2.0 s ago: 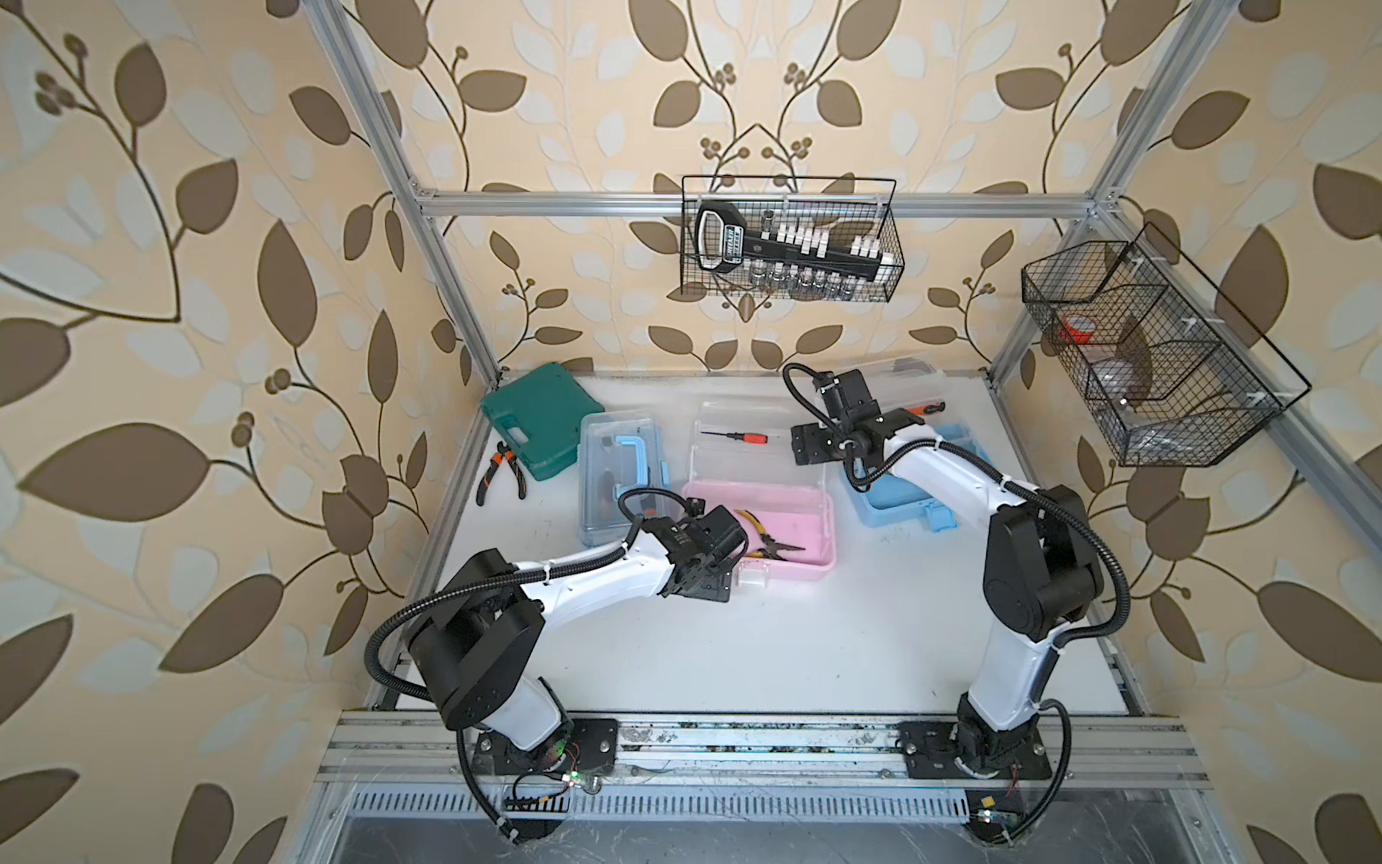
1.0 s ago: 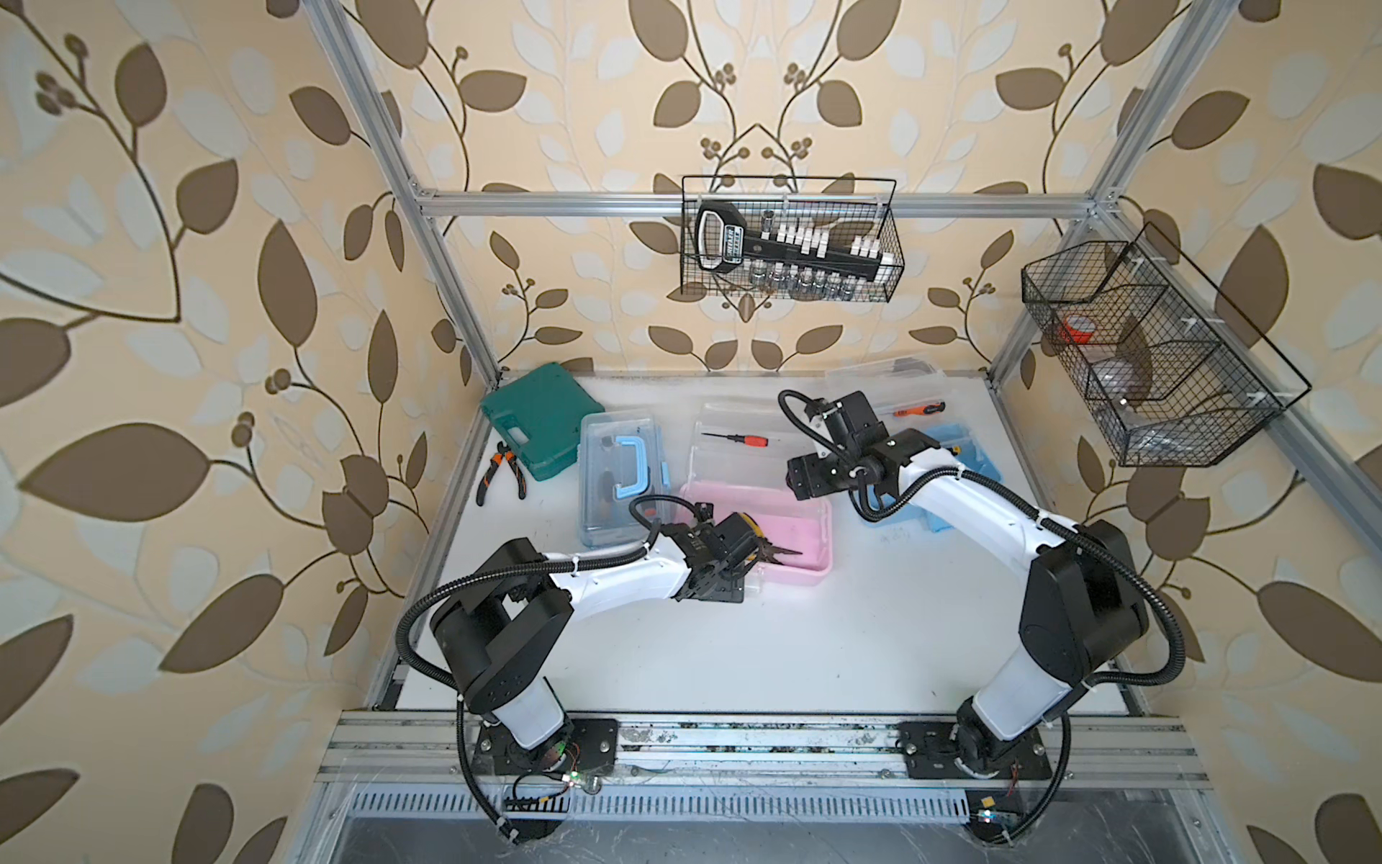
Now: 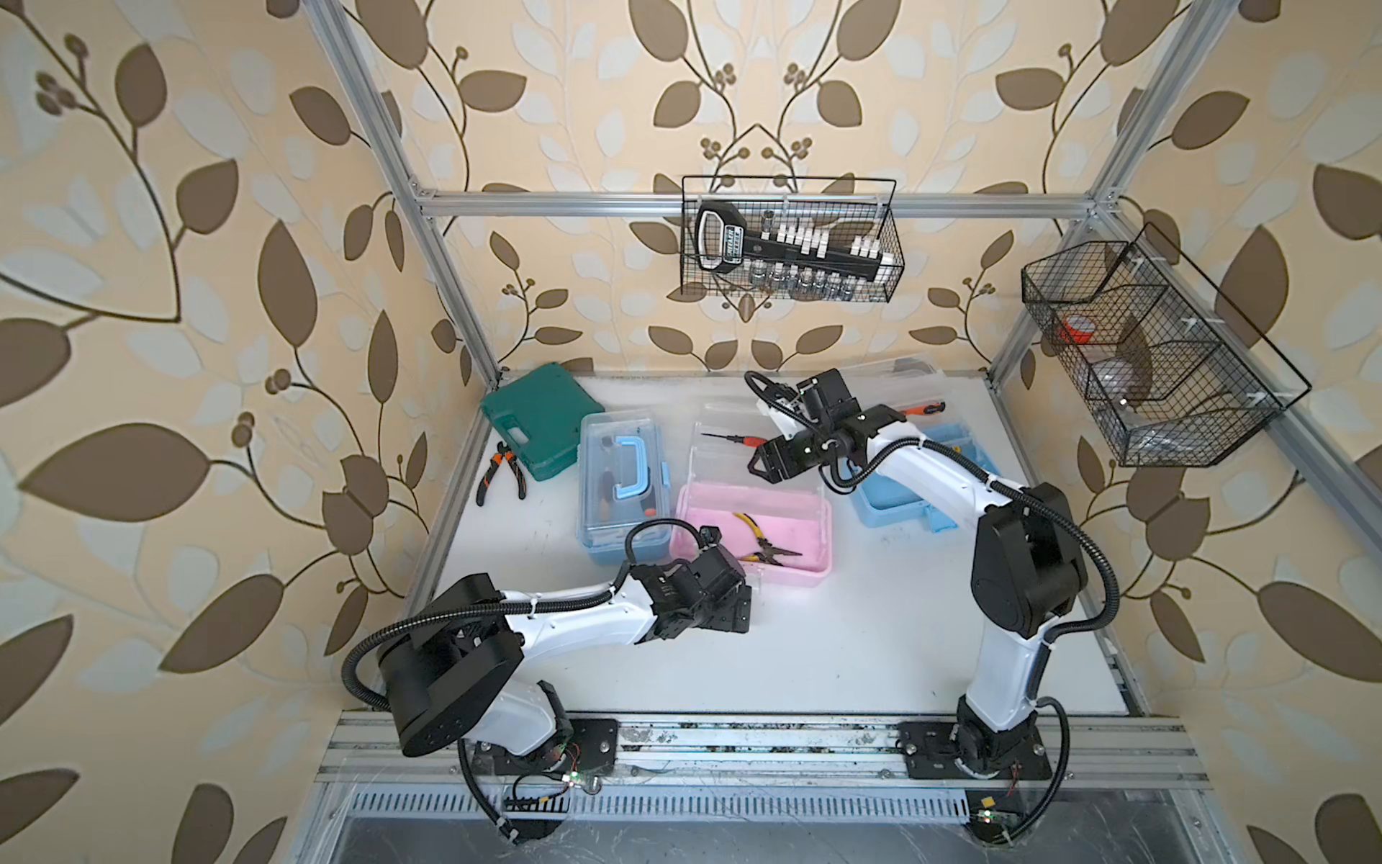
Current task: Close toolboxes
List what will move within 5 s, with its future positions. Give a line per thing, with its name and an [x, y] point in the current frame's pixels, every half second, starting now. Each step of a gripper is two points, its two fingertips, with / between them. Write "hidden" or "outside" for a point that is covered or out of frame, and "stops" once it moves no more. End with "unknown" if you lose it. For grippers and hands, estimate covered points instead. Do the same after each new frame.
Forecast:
robot's right gripper: [749, 468]/[779, 454] [748, 471]/[776, 456] [743, 483]/[770, 466] [739, 503]/[765, 483] [754, 447]/[786, 433] [784, 424]/[817, 411] [775, 436]/[800, 419] [769, 457]/[788, 435] [771, 467]/[787, 443] [767, 486]/[782, 458] [759, 507]/[785, 471]

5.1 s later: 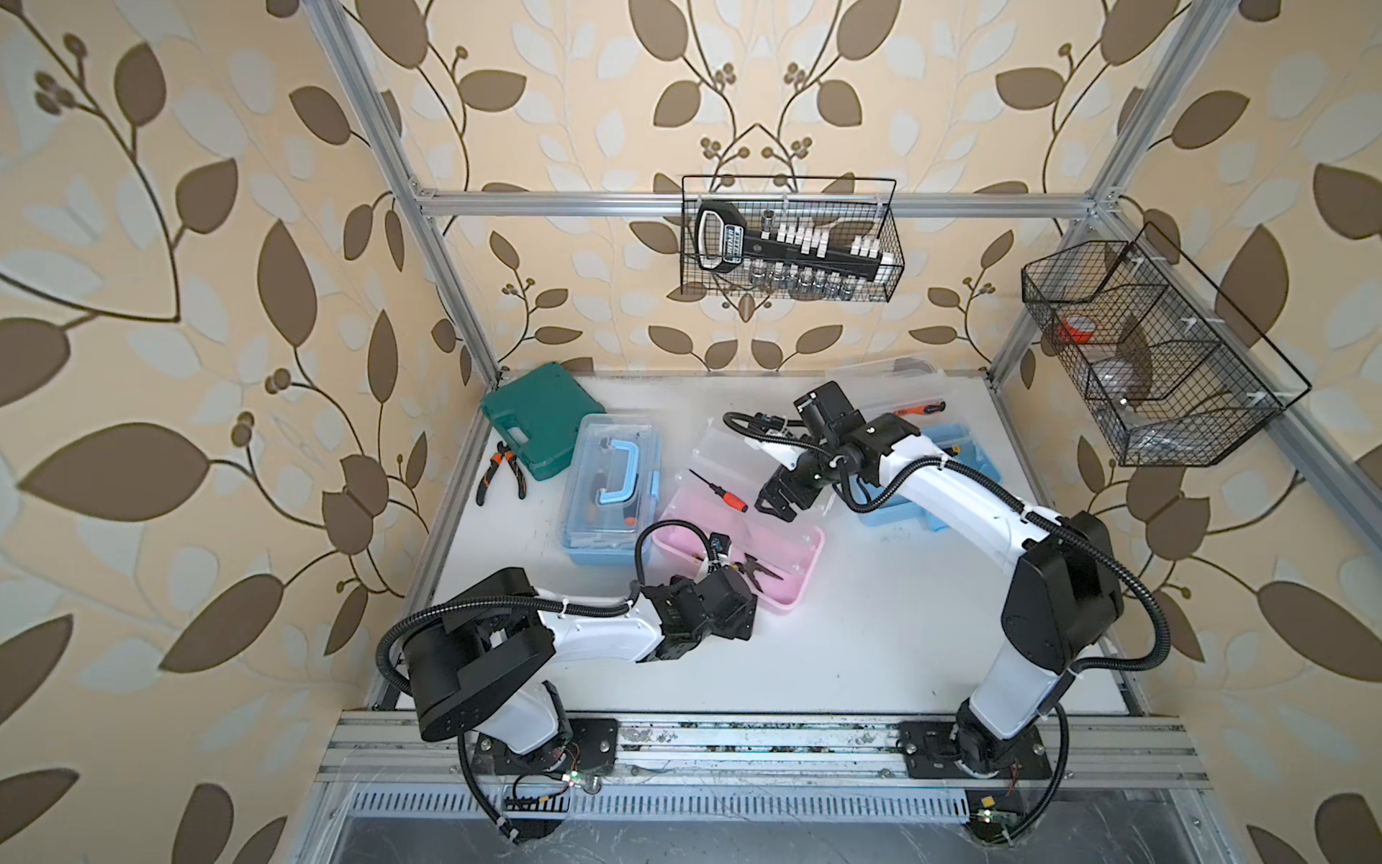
pink toolbox with clear lid: [743, 514] [743, 516] [736, 521] [734, 523] [732, 525] [732, 528] [732, 532] [733, 537] [736, 544] [733, 553] [729, 562]
robot's left gripper: [696, 587]/[748, 600] [695, 587]/[747, 600] [692, 583]/[745, 595] [686, 579]/[739, 591] [661, 588]/[716, 602] [652, 589]/[709, 603] [645, 587]/[702, 601] [642, 588]/[699, 603] [641, 589]/[698, 604] [634, 587]/[693, 602] [627, 580]/[687, 596]
robot's right gripper: [757, 507]/[785, 470] [745, 515]/[776, 473] [733, 518]/[768, 477] [725, 524]/[763, 485] [720, 531]/[760, 494] [726, 544]/[769, 511] [729, 545]/[774, 512] [738, 562]/[784, 531] [735, 592]/[774, 555] [722, 659]/[746, 609] [728, 672]/[747, 620]

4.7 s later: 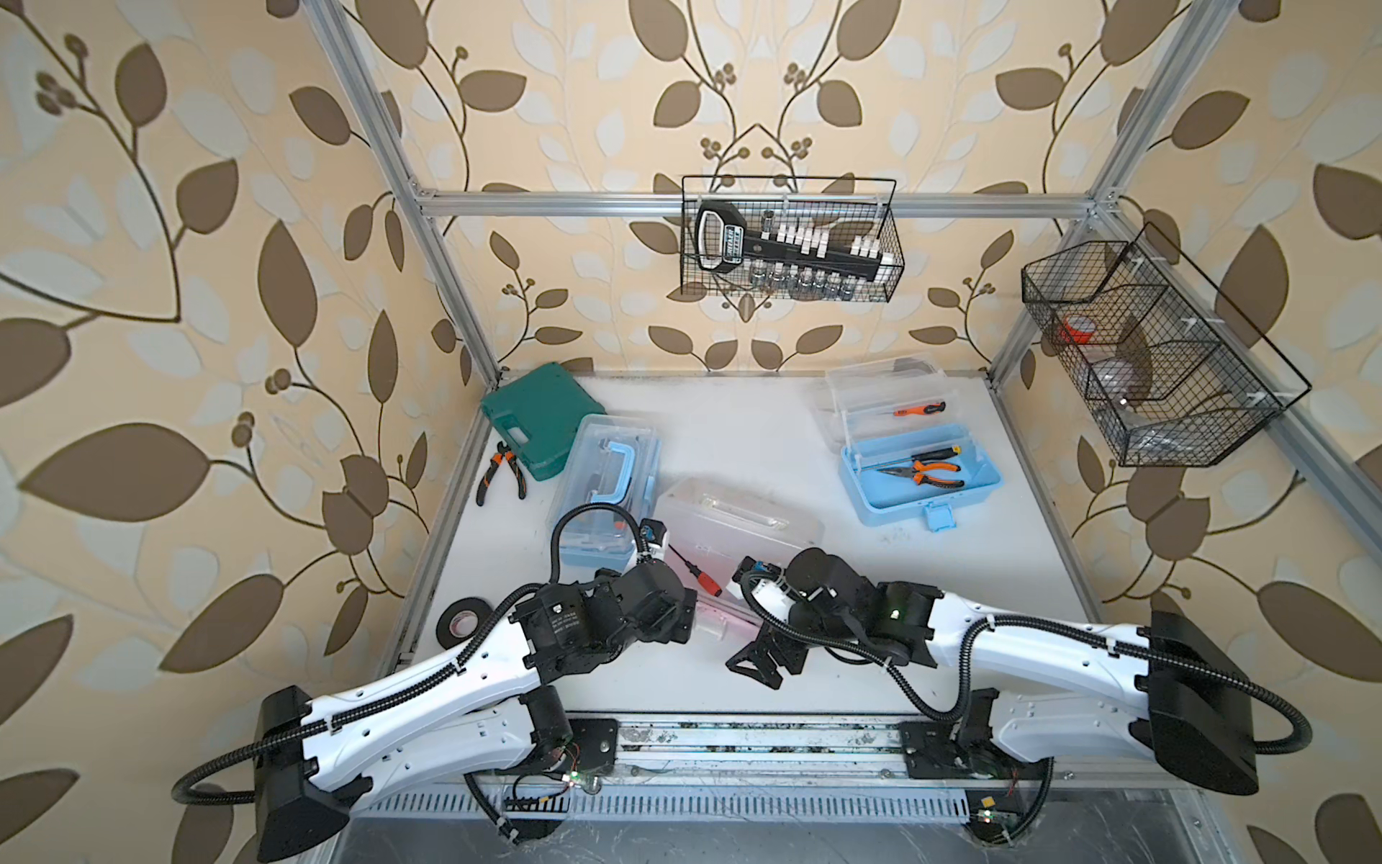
pink toolbox with clear lid: [732, 557] [728, 566] [726, 569] [728, 562] [726, 554] [723, 551] [725, 549] [727, 530] [726, 518] stops
robot's left gripper: [630, 582]/[689, 597] [627, 581]/[687, 597] [633, 583]/[691, 599] [627, 589]/[687, 606] [632, 588]/[691, 607] [643, 523]/[703, 532] [666, 493]/[721, 505] [677, 493]/[730, 506] [683, 493]/[736, 506] [684, 492]/[738, 506] [669, 487]/[723, 496]
robot's right gripper: [729, 666]/[752, 616] [721, 672]/[739, 617] [708, 716]/[711, 652] [719, 704]/[738, 646] [750, 644]/[790, 608] [769, 602]/[814, 583] [761, 602]/[800, 592] [769, 548]/[804, 552] [766, 484]/[798, 488] [770, 495]/[809, 500] [759, 494]/[795, 502]

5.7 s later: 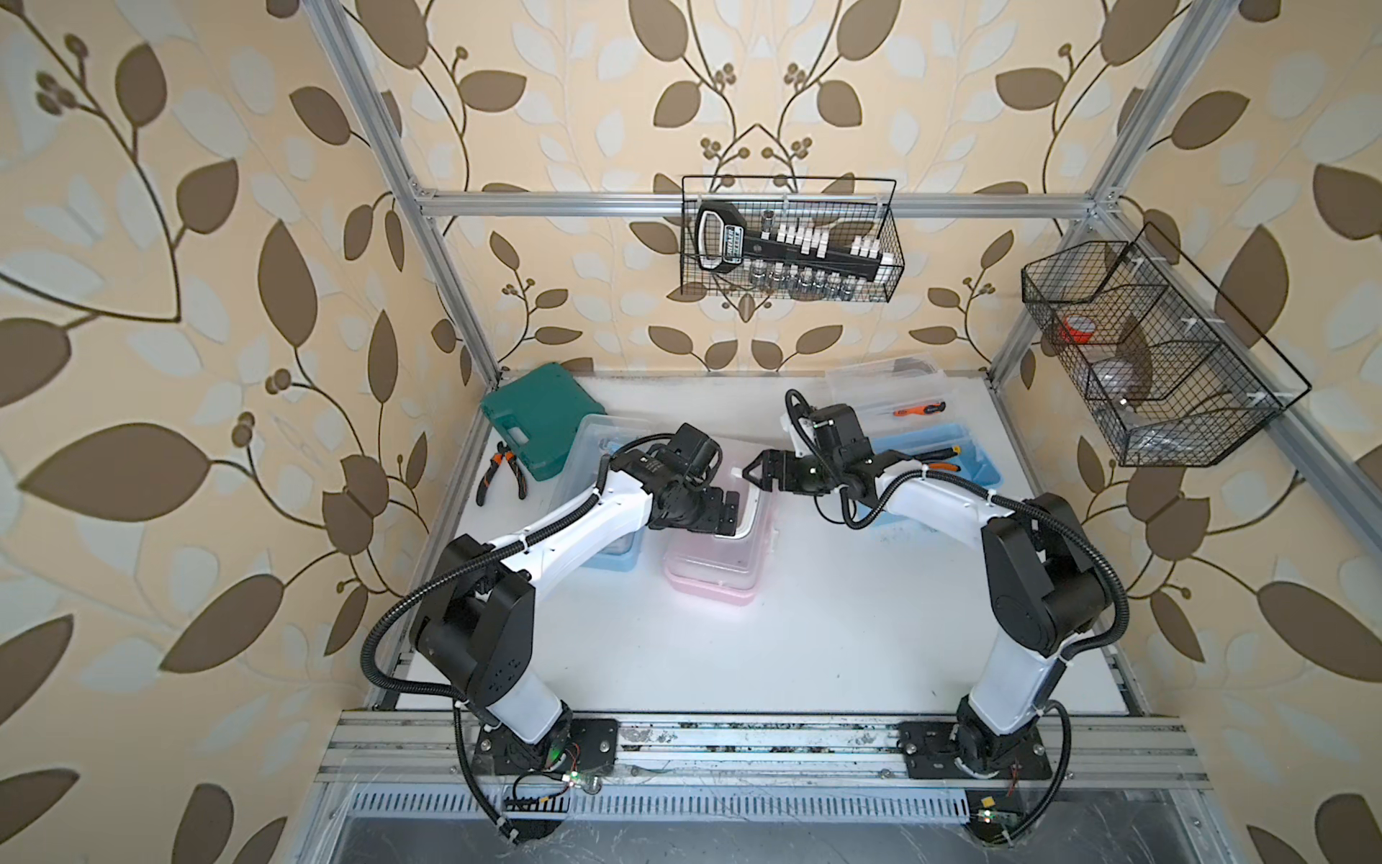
robot's right gripper: [745, 473]/[780, 477] [761, 455]/[799, 457] [801, 530]/[846, 527] [774, 573]/[820, 557] [766, 571]/[814, 556] [772, 560]/[821, 549] [786, 539]/[836, 532] [773, 569]/[819, 551] [771, 560]/[818, 544] [786, 536]/[836, 526] [768, 561]/[815, 542]

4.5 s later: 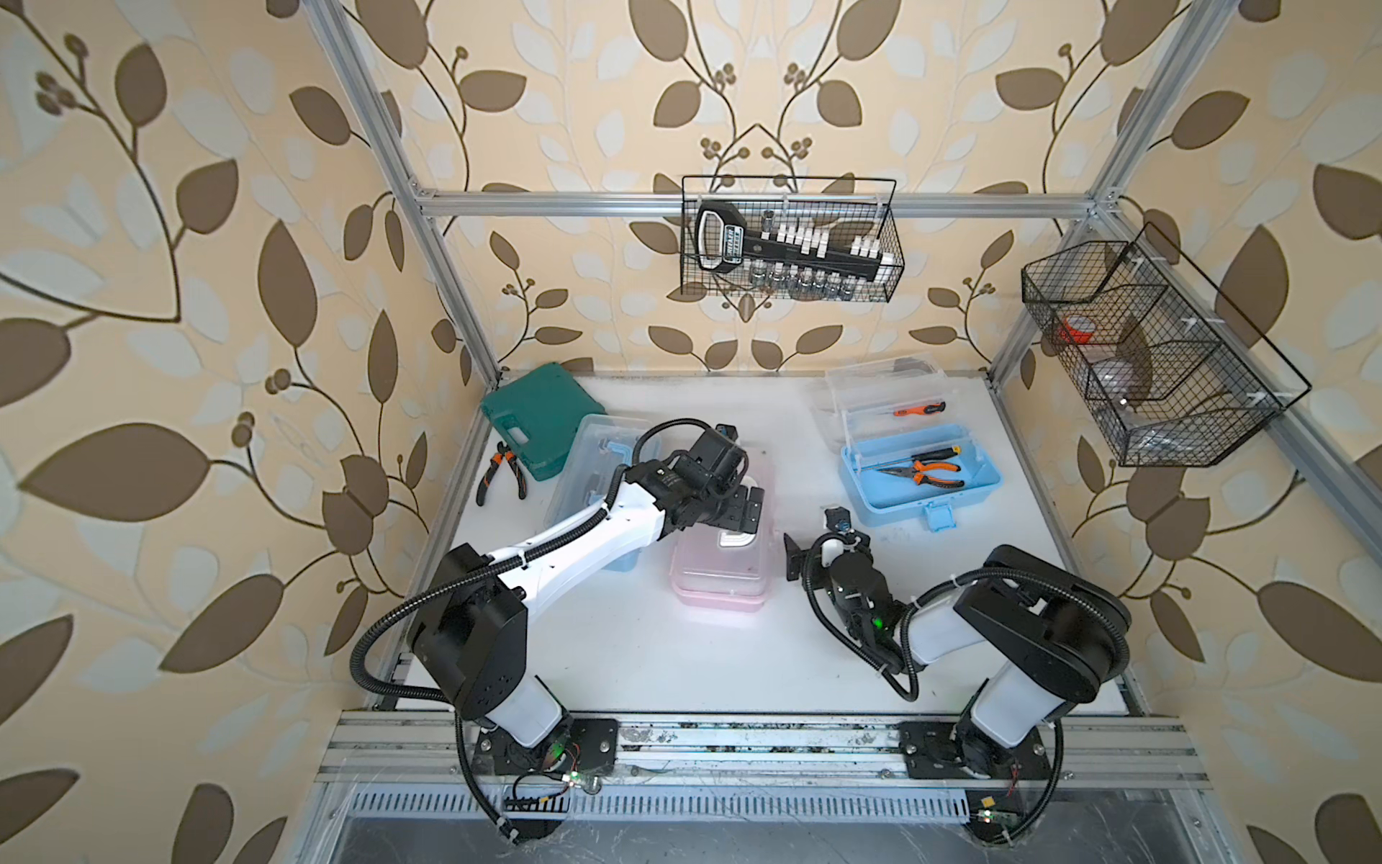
robot's right gripper: [786, 536]/[836, 527] [768, 561]/[815, 542] [771, 552]/[819, 536] [784, 527]/[835, 516] [779, 525]/[828, 511] [799, 507]/[838, 504] [784, 526]/[812, 527] [769, 527]/[791, 529] [771, 524]/[785, 526] stops

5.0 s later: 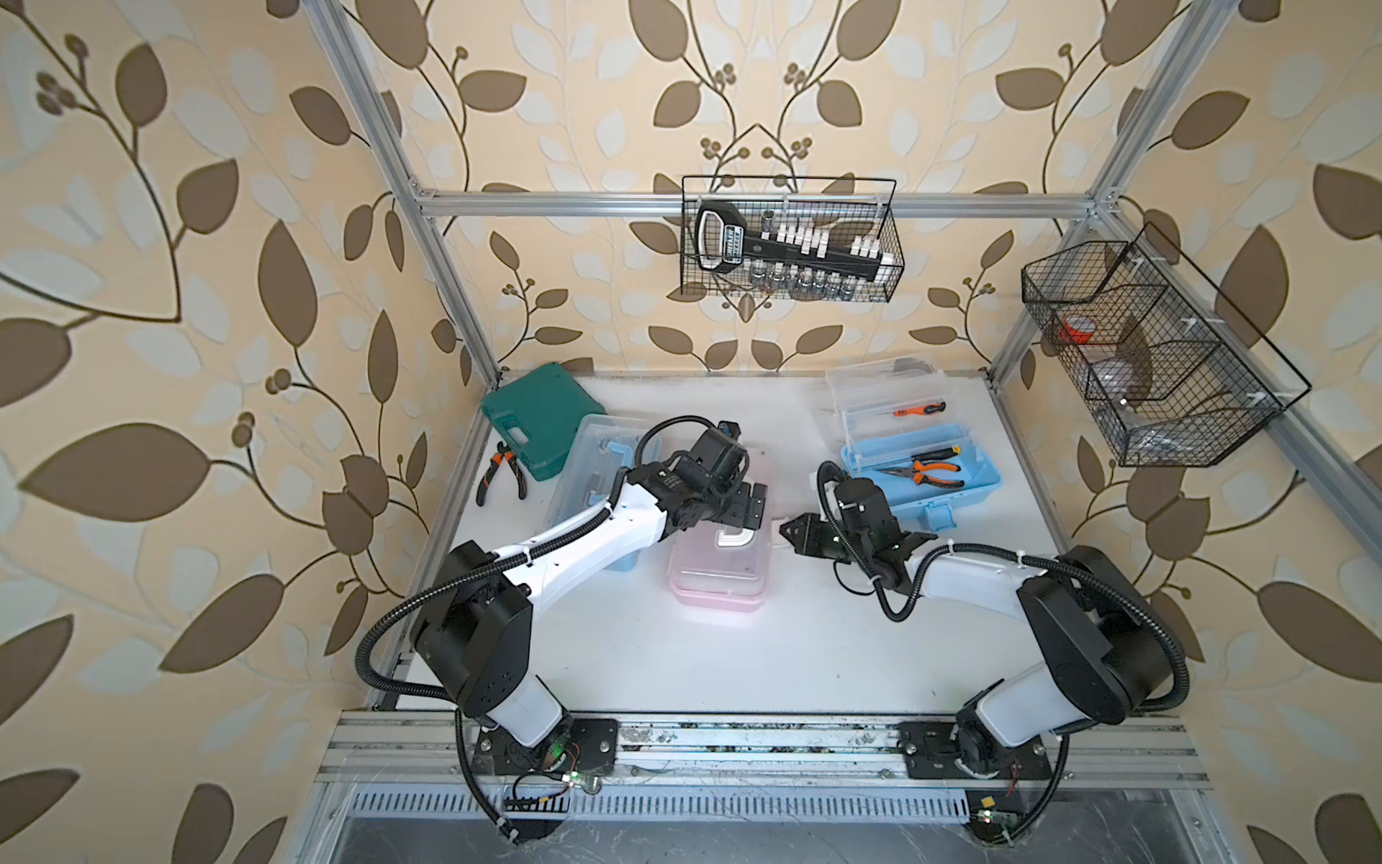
robot's right gripper: [781, 529]/[785, 530] [787, 529]/[791, 530] [780, 524]/[787, 524] [765, 518]/[776, 518] [764, 515]/[779, 515] [785, 500]/[795, 500] [772, 525]/[780, 525] [770, 526]/[779, 526] [772, 521]/[781, 521] [770, 520]/[776, 520] [765, 537]/[772, 537]

